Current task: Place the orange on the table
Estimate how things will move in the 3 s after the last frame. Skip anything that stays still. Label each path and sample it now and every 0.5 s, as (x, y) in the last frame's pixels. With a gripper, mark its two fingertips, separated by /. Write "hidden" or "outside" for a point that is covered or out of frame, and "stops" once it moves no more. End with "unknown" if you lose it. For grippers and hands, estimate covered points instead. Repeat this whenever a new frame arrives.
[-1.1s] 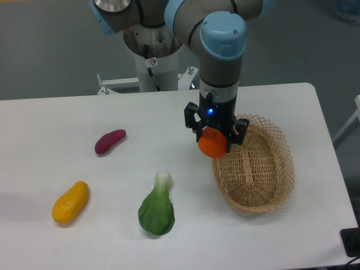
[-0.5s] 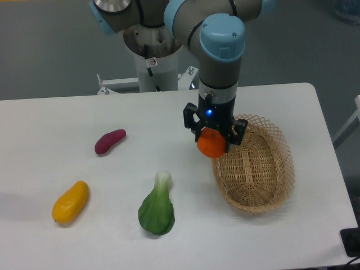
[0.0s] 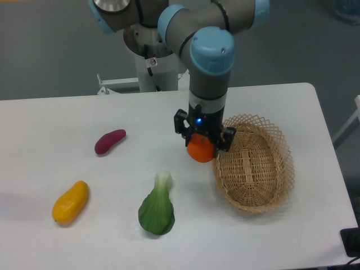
orange: (201, 148) (173, 155) (160, 156) stops
gripper: (215, 155)/(189, 145) (180, 161)/(158, 148) (170, 161)/(150, 151) (169, 158)/(150, 148) (173, 161)/(149, 148) (181, 166)/(154, 153) unknown

